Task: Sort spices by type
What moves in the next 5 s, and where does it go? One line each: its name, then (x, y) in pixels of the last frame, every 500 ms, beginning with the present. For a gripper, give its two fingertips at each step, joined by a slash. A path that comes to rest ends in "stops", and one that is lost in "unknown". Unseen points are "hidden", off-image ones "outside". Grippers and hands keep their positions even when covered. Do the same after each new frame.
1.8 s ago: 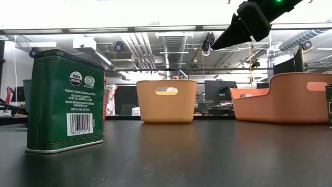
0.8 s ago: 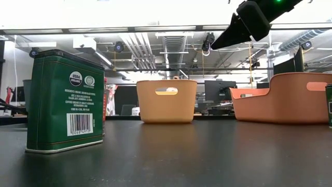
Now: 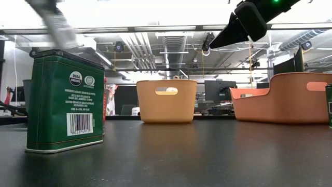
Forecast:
clear spice jar: (60, 28) (89, 52) hidden hidden hidden hidden hidden hidden hidden hidden hidden
left gripper: (47, 19)/(58, 15) (80, 47)/(91, 50) (81, 72)/(91, 75) (85, 90)/(94, 91) (88, 97)/(97, 99) (87, 98)/(98, 99) (85, 96)/(98, 98) (83, 91)/(99, 94) (85, 83)/(91, 84) (89, 96)/(93, 97) (99, 71)/(103, 71)
right gripper: (210, 46)/(212, 49) (210, 46)/(212, 49) (210, 46)/(213, 48) (210, 45)/(213, 48) (210, 45)/(213, 48) (210, 45)/(213, 48) (210, 46)/(213, 48) (210, 46)/(213, 48) (210, 46)/(213, 48) (211, 46)/(213, 49) (213, 38)/(215, 41)

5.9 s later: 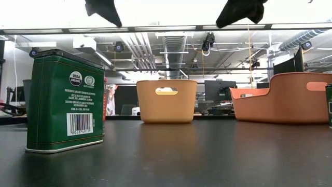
green pepper tin: (331, 106) (331, 106) (331, 106) (331, 106) (331, 106) (331, 106) (331, 106) (331, 106) (315, 75) (259, 46) (240, 57)
left gripper: (119, 27)/(121, 26) (121, 22)/(124, 20) (121, 27)/(125, 25) (121, 27)/(124, 25) (121, 28)/(124, 26) stops
right gripper: (216, 24)/(219, 28) (280, 24)/(288, 25) (294, 18)/(301, 22) (297, 21)/(304, 24) (311, 42)/(316, 42) (326, 63)/(327, 60) (331, 79)/(331, 77) (331, 92)/(331, 92) (314, 63)/(321, 62) (256, 38)/(267, 38) (236, 52)/(246, 52)

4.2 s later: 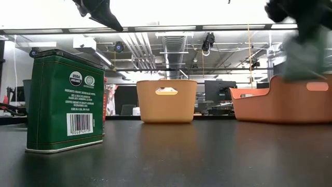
green pepper tin: (305, 55) (228, 41) (248, 68) (261, 91) (262, 101) hidden hidden hidden hidden hidden hidden
right gripper: (302, 43)/(314, 41) (225, 35)/(236, 36) (243, 63)/(253, 63) (256, 86)/(265, 85) (258, 97)/(267, 96) (258, 99)/(269, 98) (248, 93)/(260, 92) (238, 88)/(247, 87) (235, 96)/(238, 96) (237, 99)/(240, 98) (238, 100)/(242, 99)

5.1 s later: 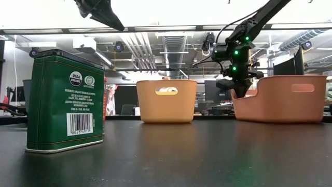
red smoked paprika tin: (88, 106) (88, 106) (88, 106) (88, 106) (88, 106) (88, 106) (88, 106) (88, 106) (88, 106) (90, 106) (96, 98)
left gripper: (121, 31)/(125, 29) (121, 31)/(125, 29) (122, 31)/(125, 29) (111, 26)/(114, 25) (83, 16)/(87, 15) (56, 5)/(60, 5) (57, 22)/(63, 21) (50, 46)/(73, 59) (48, 74)/(78, 77) (61, 90)/(85, 90) (77, 86)/(90, 83)
right gripper: (239, 100)/(242, 99) (237, 98)/(240, 97) (233, 87)/(236, 86) (232, 69)/(234, 69) (234, 40)/(237, 42) (236, 11)/(239, 15) (236, 18)/(239, 22) (234, 19)/(237, 23) (233, 19)/(236, 23) stops

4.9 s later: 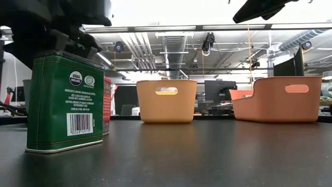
red smoked paprika tin: (93, 106) (108, 64) (151, 1) (160, 1) (168, 1) (186, 21) (199, 20) hidden hidden hidden hidden
left gripper: (74, 92)/(87, 91) (91, 58)/(104, 53) outside outside outside outside outside outside outside outside outside
right gripper: (233, 19)/(236, 23) (222, 19)/(224, 23) (200, 2)/(202, 6) (191, 1)/(193, 6) (183, 1)/(185, 6) (193, 24)/(197, 29) (205, 25)/(208, 30) outside outside outside outside

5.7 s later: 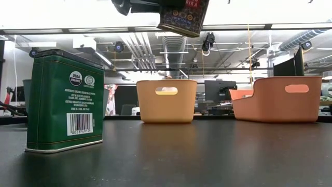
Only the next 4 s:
red smoked paprika tin: (185, 9) (186, 12) (185, 19) (179, 39) (170, 69) (166, 91) (167, 98) (167, 101) (166, 105)
right gripper: outside outside (195, 6)/(197, 10) (183, 30)/(186, 32) (173, 62)/(176, 63) (170, 85)/(173, 86) (174, 91)/(177, 92) (173, 93)/(177, 94) (171, 96)/(176, 98)

